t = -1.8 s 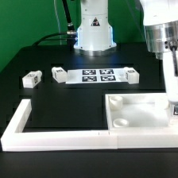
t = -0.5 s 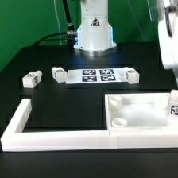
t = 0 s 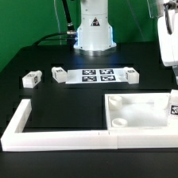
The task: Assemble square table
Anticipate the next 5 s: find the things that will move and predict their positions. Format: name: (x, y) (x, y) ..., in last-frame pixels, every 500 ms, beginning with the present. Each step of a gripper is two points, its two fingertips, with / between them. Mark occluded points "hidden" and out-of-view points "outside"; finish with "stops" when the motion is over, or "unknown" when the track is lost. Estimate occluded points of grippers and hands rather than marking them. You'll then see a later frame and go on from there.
gripper: outside outside (176, 59)/outside (154, 64)/(176, 63) (149, 66)/(175, 64) (132, 68)/(156, 65) (133, 67)/(156, 63) (131, 68)/(153, 65) (126, 74)/(148, 71) (121, 77)/(142, 74) (124, 77)/(138, 75)

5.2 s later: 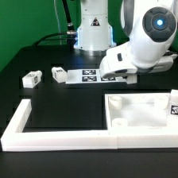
white table leg with tags: (130, 75) (130, 72) (130, 67) (128, 65) (126, 64) (133, 69) (139, 76) (133, 81) (122, 92) (122, 101) (124, 104)
gripper: (126, 77)/(136, 75) (126, 77)/(135, 75) (124, 63)/(134, 61) (122, 66)/(132, 64) (121, 55)/(134, 53) (116, 61)/(129, 59) (130, 62)/(146, 61) (122, 69)/(137, 68) (112, 81)/(128, 81) (115, 92)/(131, 92) (114, 96)/(129, 96)

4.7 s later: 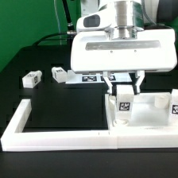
white table leg with tags: (124, 104) (123, 104) (123, 105) (123, 105) (123, 105) (123, 105) (123, 105) (121, 105) (118, 106) stops
gripper: (117, 95)/(132, 94) (114, 96)/(128, 96) (107, 96)/(135, 96) (104, 96)/(137, 96) (108, 93)/(142, 90) (109, 101)/(142, 97) (115, 100)/(135, 99) (116, 100)/(130, 101) (117, 100)/(124, 104) (115, 100)/(126, 106) (107, 101)/(135, 105)

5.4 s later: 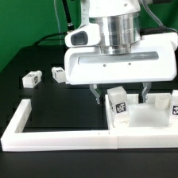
gripper: (105, 103)/(138, 102) (114, 102)/(128, 103) (116, 102)/(124, 106) (112, 102)/(115, 109) (119, 100)/(143, 107) (106, 104)/(138, 105) (106, 108)/(139, 105) (113, 107)/(128, 107) (114, 107)/(124, 110) (116, 106)/(118, 112) (113, 101)/(135, 110)

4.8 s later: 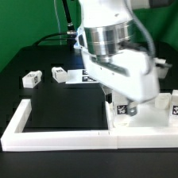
gripper: (114, 104)/(123, 113) (110, 102)/(136, 109) (110, 103)/(138, 103) (117, 102)/(129, 105) (121, 102)/(123, 108) (119, 101)/(132, 110) (110, 104)/(138, 108) (110, 106)/(141, 106) (115, 105)/(128, 108) (110, 104)/(113, 109) (111, 104)/(121, 110)

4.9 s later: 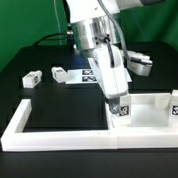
gripper: (110, 103)/(115, 111) (113, 103)/(134, 108) (110, 105)/(143, 102) (110, 106)/(143, 103) (111, 105)/(134, 104) (116, 104)/(130, 105) (124, 104)/(129, 110) (123, 104)/(134, 113) (115, 106)/(143, 110) (108, 105)/(141, 102) (114, 104)/(129, 104)

